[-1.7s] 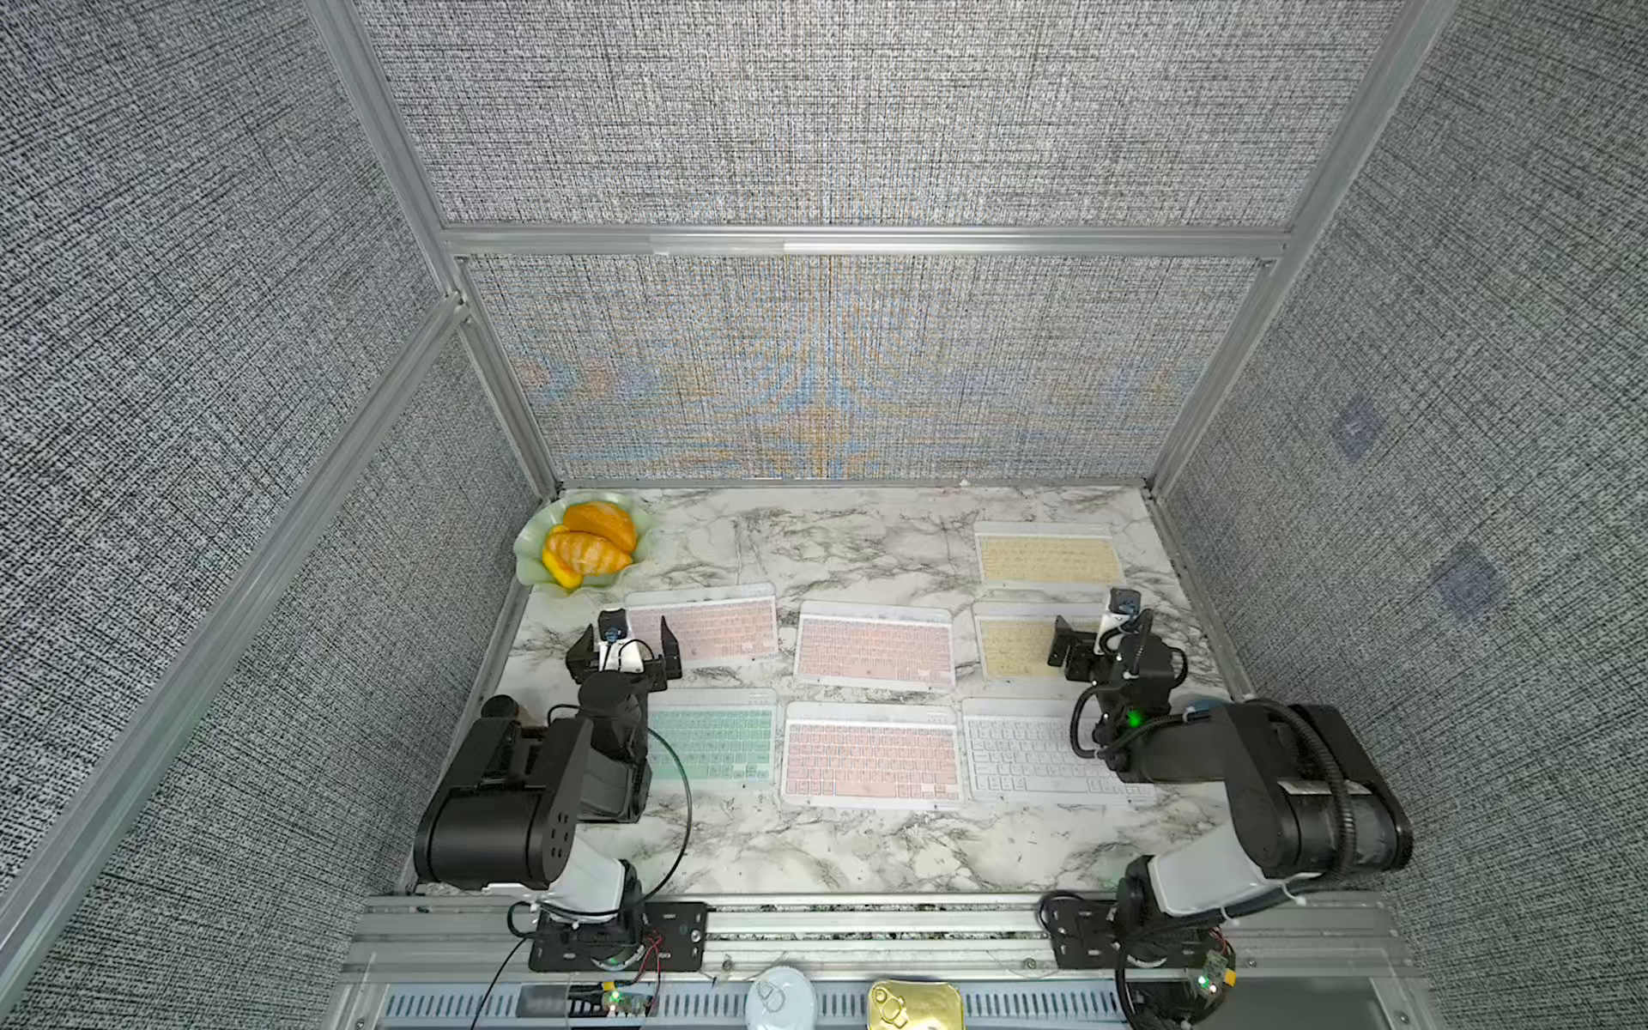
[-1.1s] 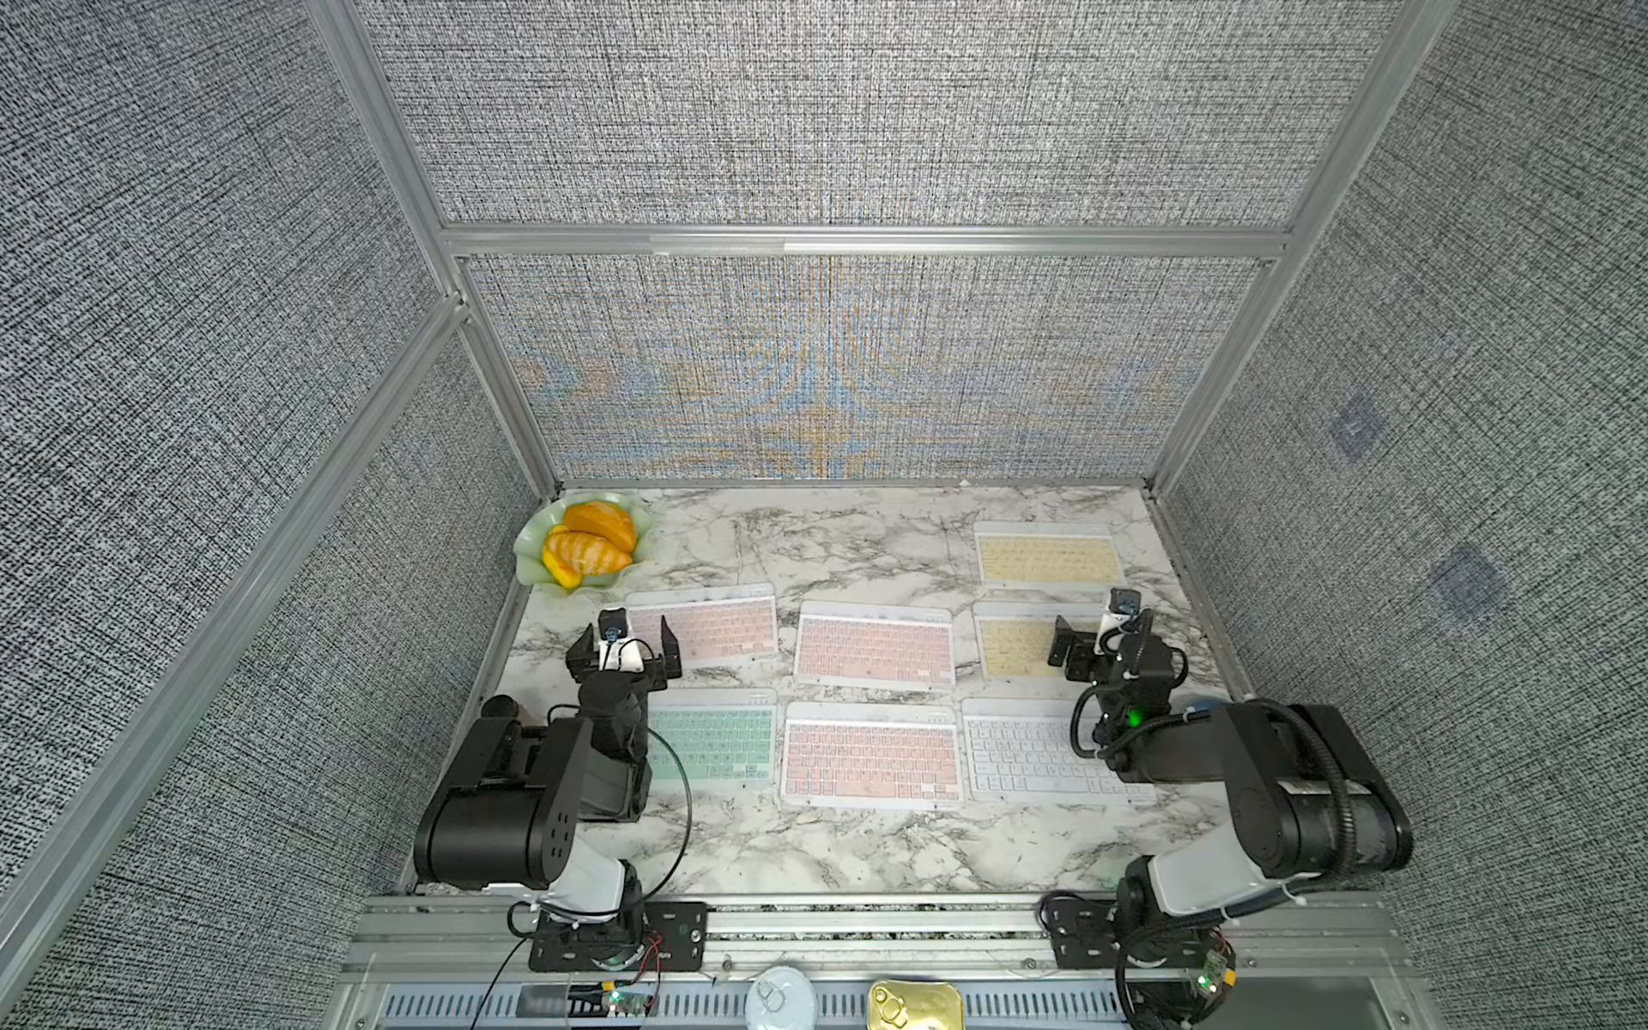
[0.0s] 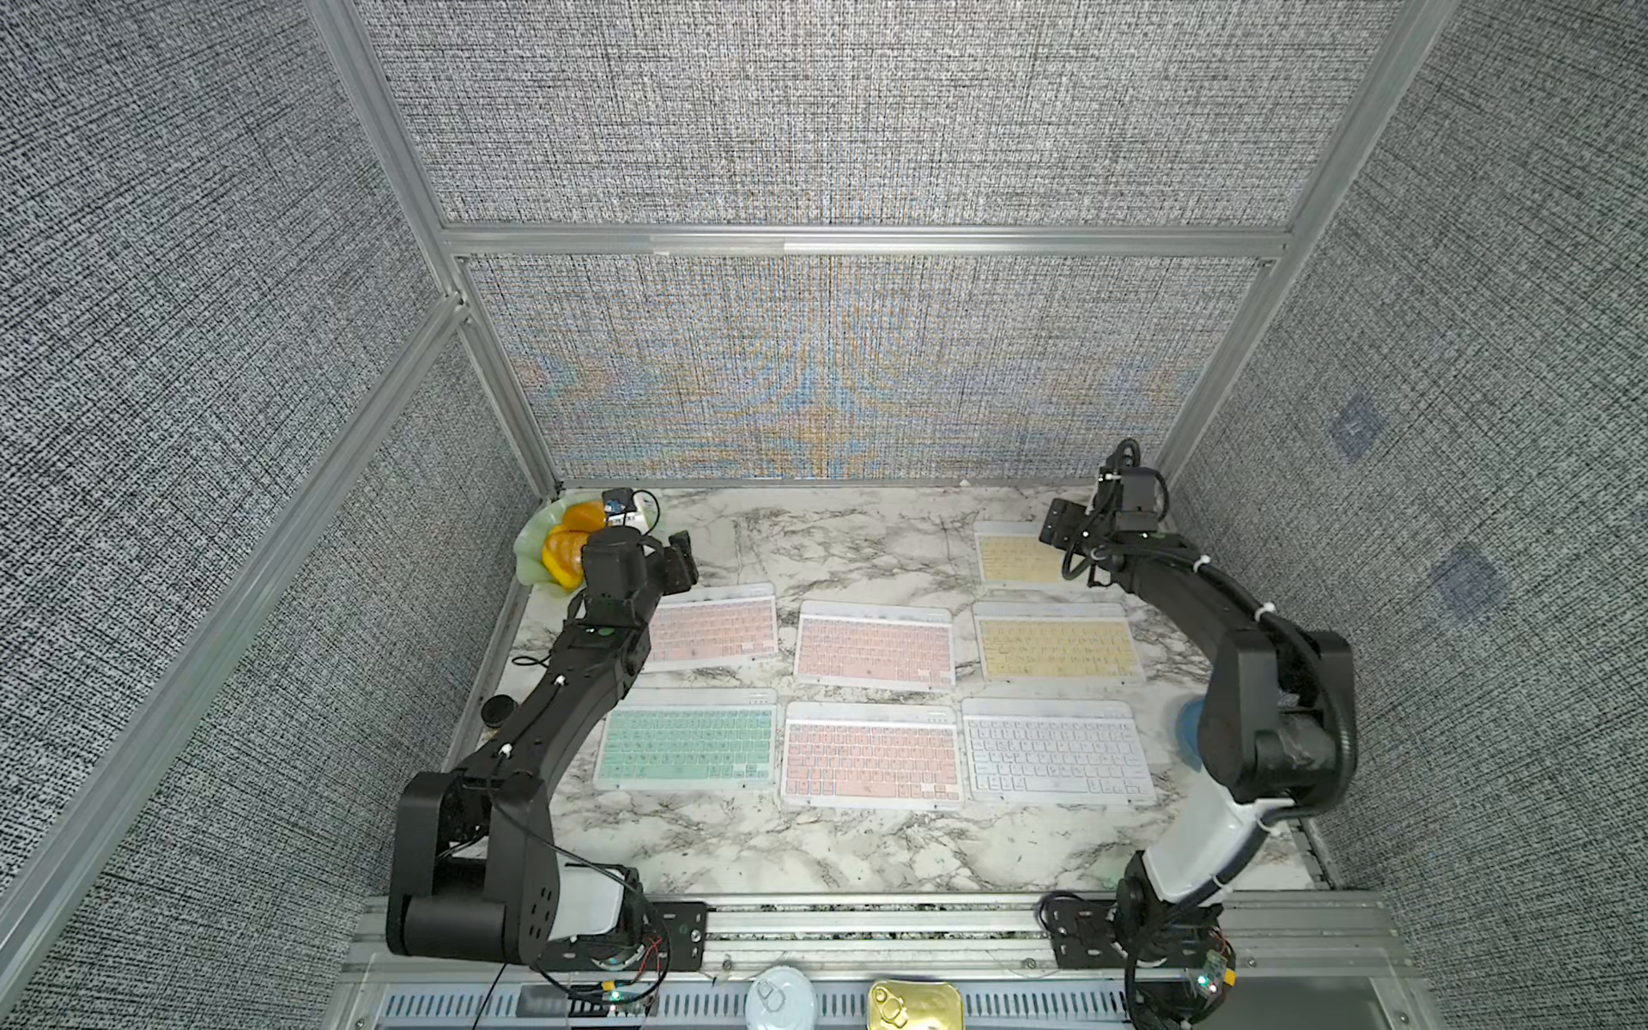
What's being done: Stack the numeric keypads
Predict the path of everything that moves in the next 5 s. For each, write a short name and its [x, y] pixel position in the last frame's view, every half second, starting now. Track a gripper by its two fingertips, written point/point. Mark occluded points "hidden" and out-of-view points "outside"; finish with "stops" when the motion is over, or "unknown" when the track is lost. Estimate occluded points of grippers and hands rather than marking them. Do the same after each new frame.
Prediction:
yellow keyboard: [1048, 554] [1048, 554] [1048, 554] [1041, 554] [1028, 555] [1020, 556] [1013, 556] [994, 555] [961, 554] [922, 554] [886, 559]
left gripper: [680, 533]/[693, 556] [710, 532]/[718, 556] [740, 531]/[744, 556] [753, 530]/[754, 556] [759, 533]/[759, 559] [771, 534]/[770, 560] [782, 534]/[779, 560] stops
right gripper: [1053, 505]/[1043, 536] [1032, 514]/[1024, 543] [1010, 524]/[1004, 551] [989, 528]/[983, 554] [959, 529]/[954, 555] [938, 529]/[932, 555] [930, 522]/[926, 547] [917, 517]/[913, 542] [887, 525]/[881, 550] [850, 530]/[845, 554] [816, 538]/[811, 559]

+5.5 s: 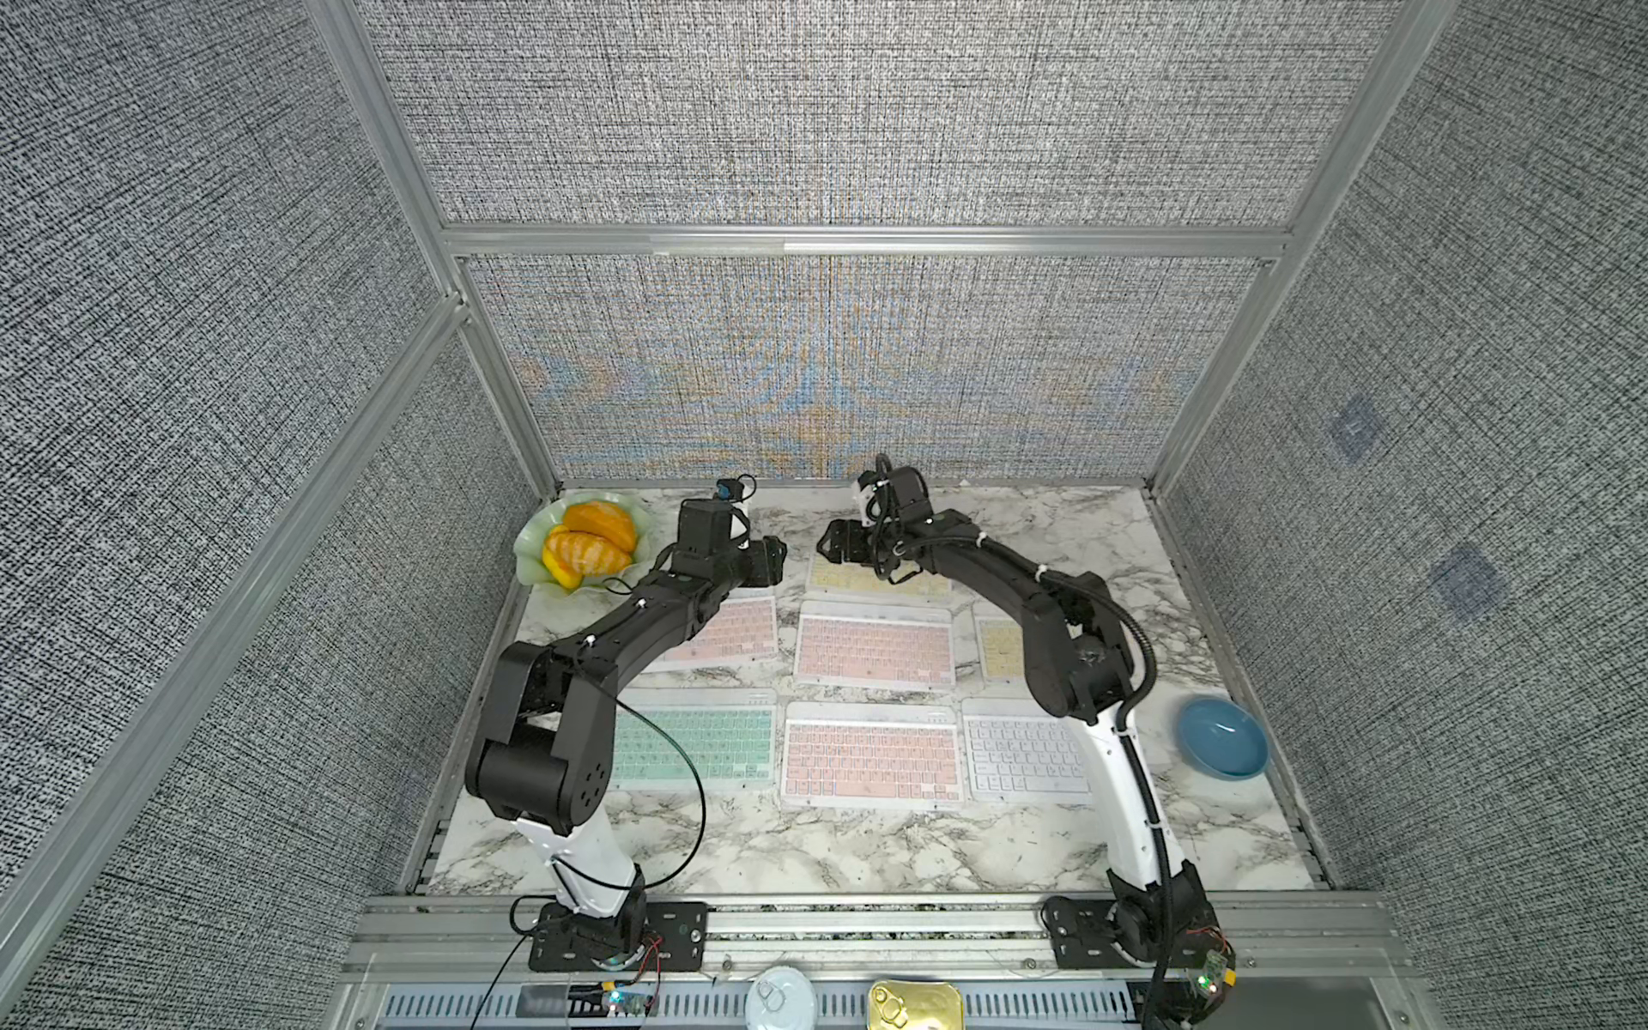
left gripper: [785, 543]/[780, 569] [791, 548]/[785, 574] [791, 548]/[785, 574] [791, 547]/[785, 572] [791, 554]/[785, 577] [792, 561]/[786, 585] [800, 591]/[794, 613] [819, 633]/[814, 654] stops
right gripper: [824, 533]/[819, 551] [905, 550]/[900, 568] [899, 545]/[891, 561] [901, 543]/[896, 561] [915, 566]/[908, 587] [911, 555]/[906, 575] [918, 573]/[913, 593] [909, 641]/[906, 662] [914, 644]/[912, 664] [913, 637]/[910, 659] [913, 630]/[911, 652]

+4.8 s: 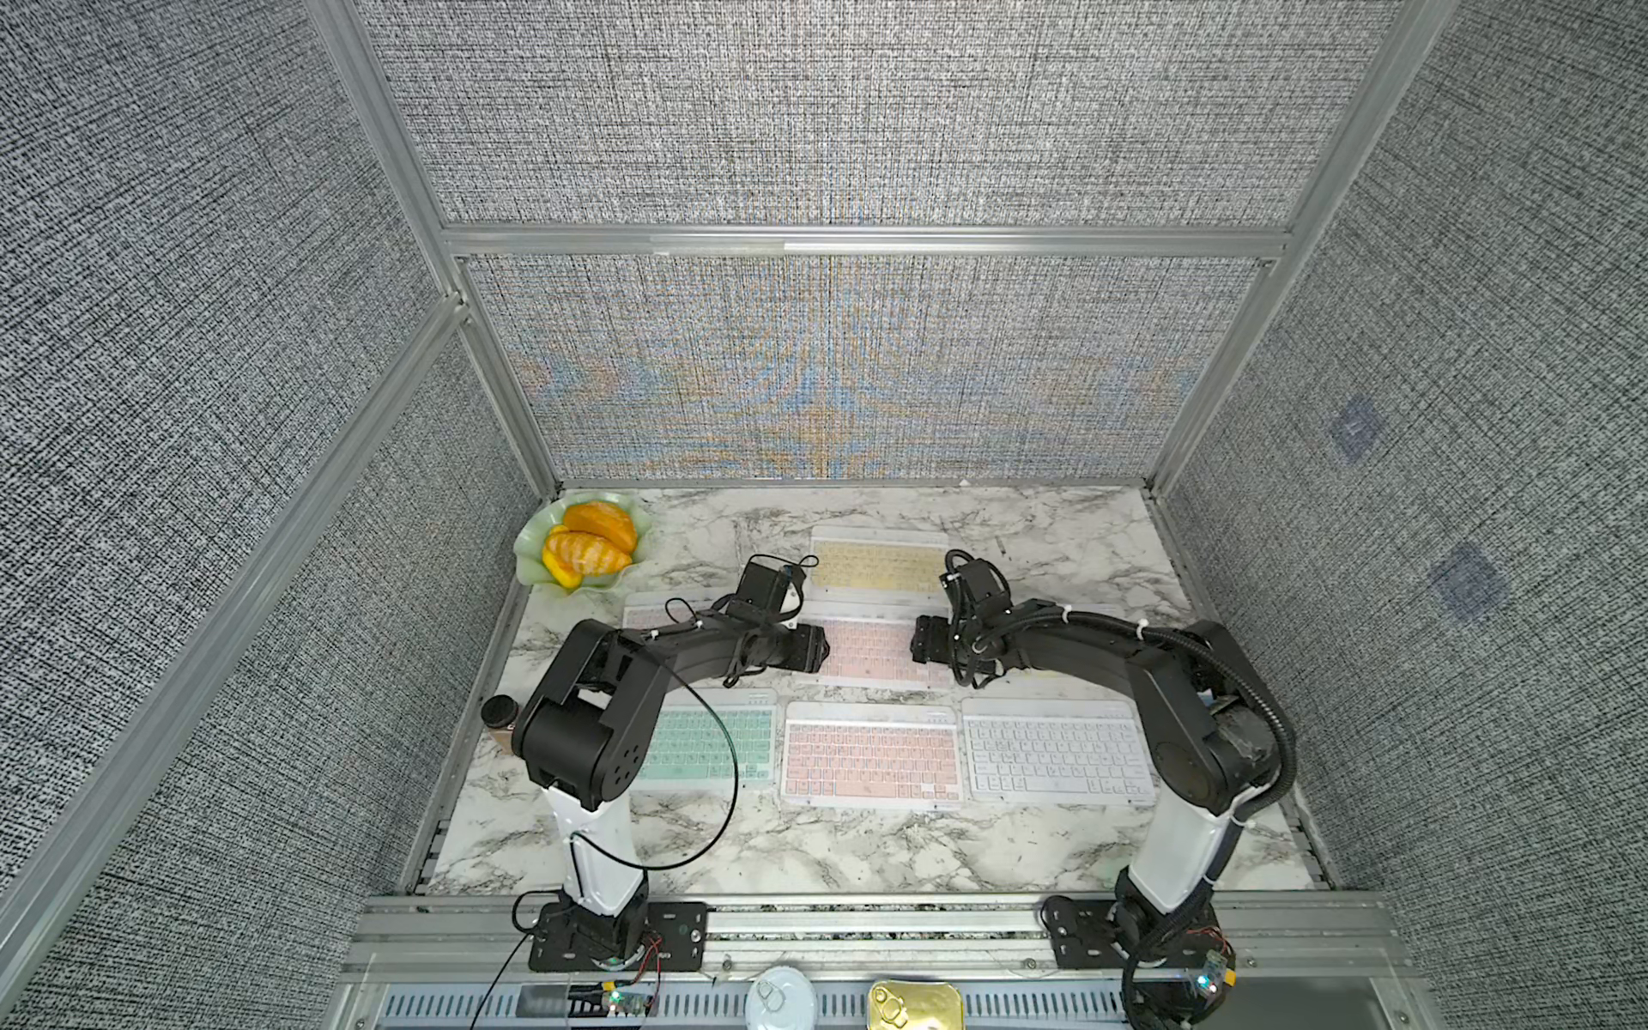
right gripper: [914, 631]/[912, 654] [912, 628]/[909, 649] [912, 629]/[909, 647] [915, 633]/[910, 648] [917, 629]/[912, 642] [917, 620]/[914, 631] [917, 620]/[912, 630] [916, 617]/[912, 626] [914, 611]/[912, 619] stops

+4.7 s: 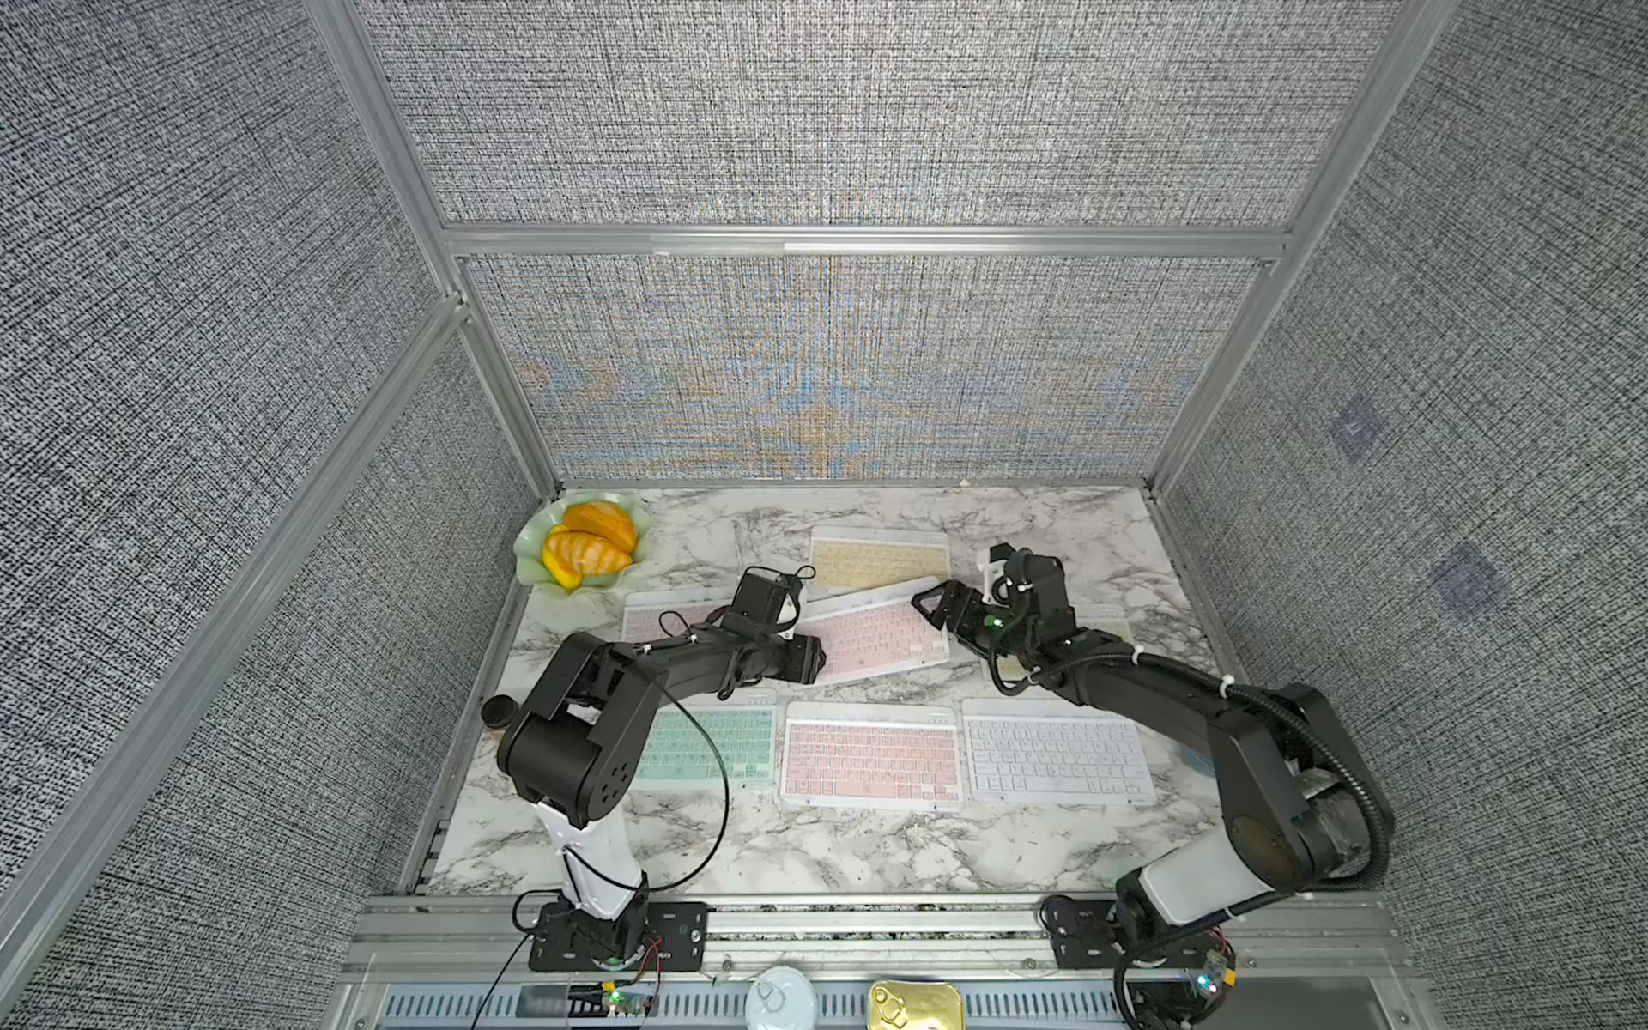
left gripper: [824, 651]/[819, 669] [839, 651]/[834, 666] [854, 651]/[849, 662] [867, 651]/[863, 661] [879, 651]/[875, 660] [891, 651]/[888, 659] [873, 637]/[868, 647] [819, 634]/[814, 649] stops
right gripper: [914, 597]/[912, 605] [904, 607]/[902, 614] [893, 616]/[893, 624] [892, 619]/[892, 627] [894, 621]/[894, 629] [896, 623]/[896, 631] [905, 630]/[904, 638] [908, 641]/[906, 651] [903, 649]/[901, 659] [898, 652]/[895, 660] [892, 642]/[890, 650]

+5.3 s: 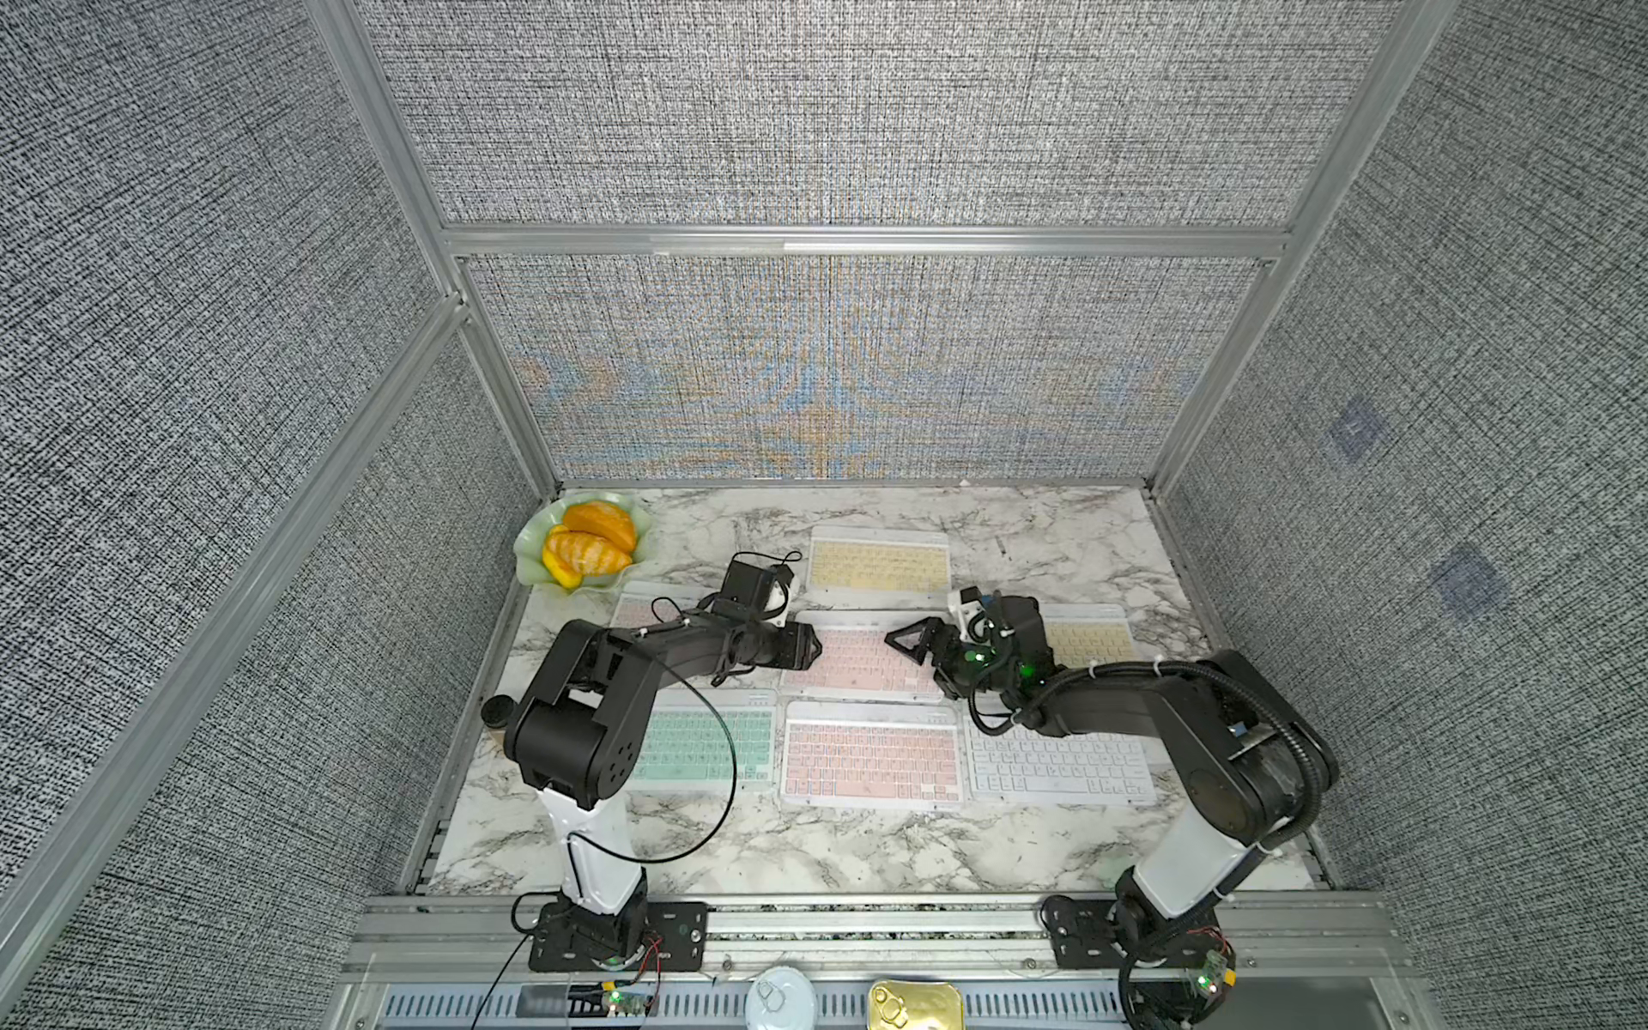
pink keyboard: [865, 657] [866, 649] [877, 615] [885, 543] [879, 529] [880, 540] [881, 547] stops
left gripper: [819, 641]/[816, 657] [821, 642]/[816, 658] [819, 581]/[814, 599] [807, 572]/[802, 590] [806, 569]/[801, 587] [806, 576]/[801, 594] [806, 580]/[801, 598] stops
right gripper: [886, 633]/[886, 641] [900, 642]/[900, 650] [916, 615]/[918, 622] [924, 543]/[926, 551] [920, 526]/[920, 534] [919, 536]/[921, 543] [920, 541]/[922, 549] [924, 543]/[924, 551] stops

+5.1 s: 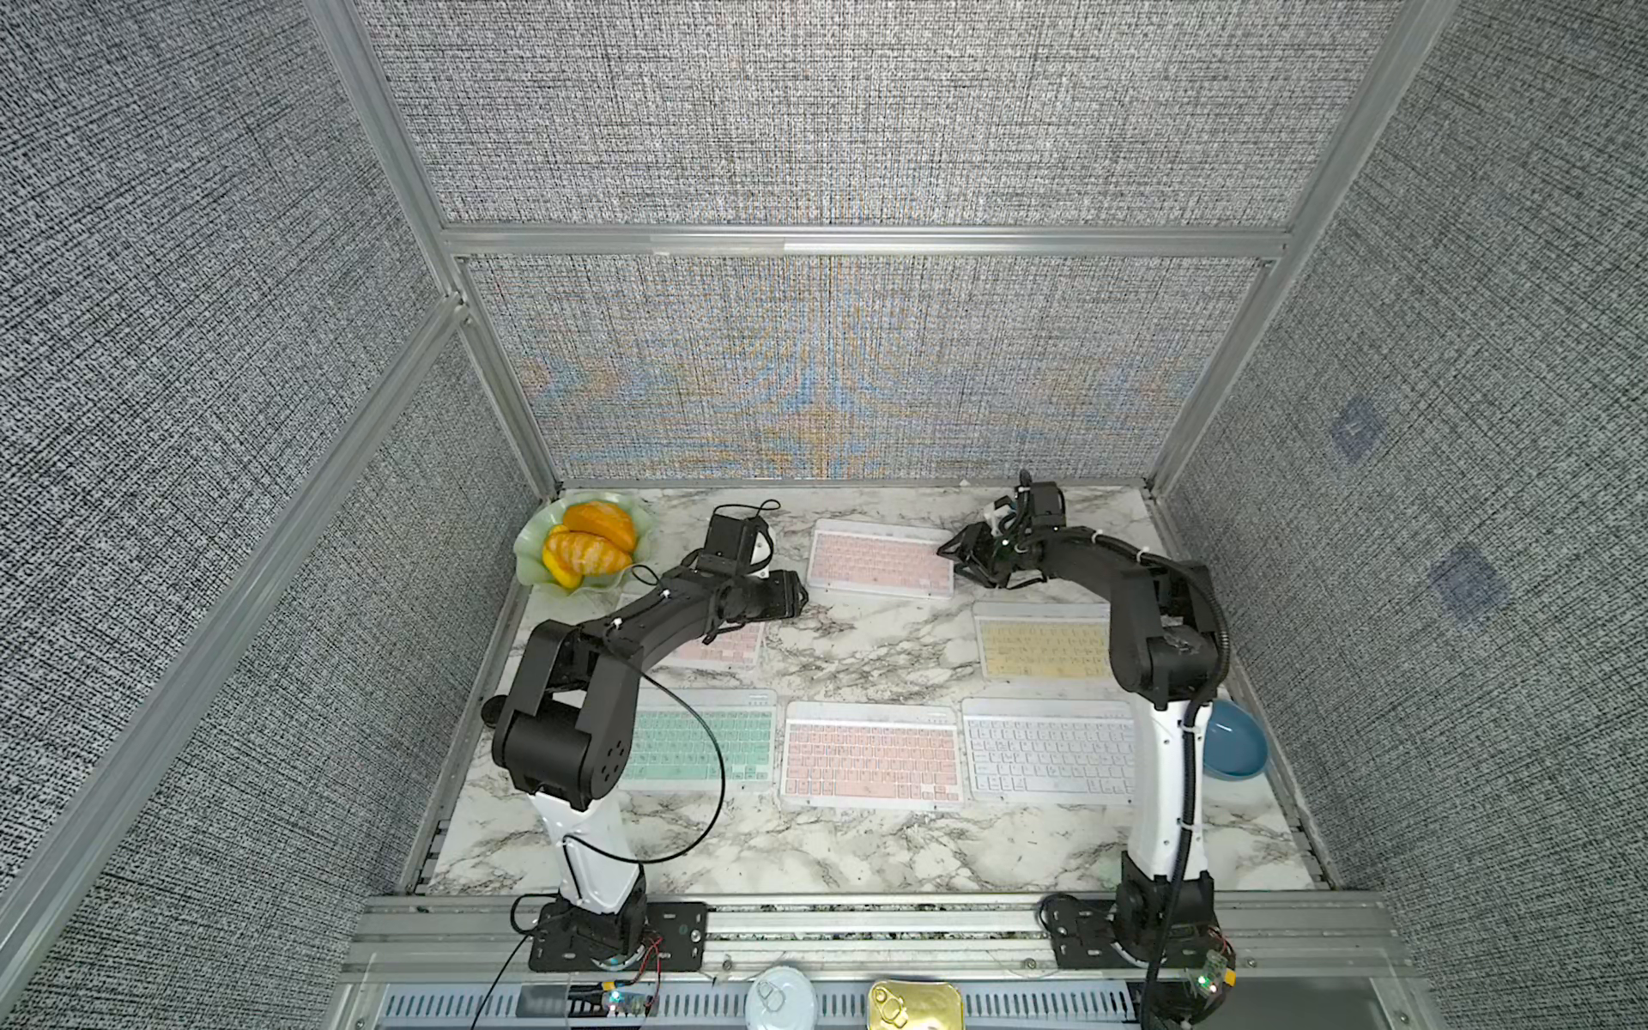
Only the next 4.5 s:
left gripper: [806, 590]/[803, 605] [798, 600]/[793, 618] [813, 668]/[808, 686] [820, 717]/[815, 735] [820, 730]/[816, 748] [822, 735]/[819, 753] stops
right gripper: [937, 546]/[937, 554] [950, 548]/[948, 556] [937, 654]/[934, 667] [935, 734]/[932, 750] [931, 751]/[930, 767] [926, 748]/[926, 766] [925, 745]/[925, 761] [924, 742]/[924, 760] [921, 738]/[921, 756] [922, 733]/[921, 747]

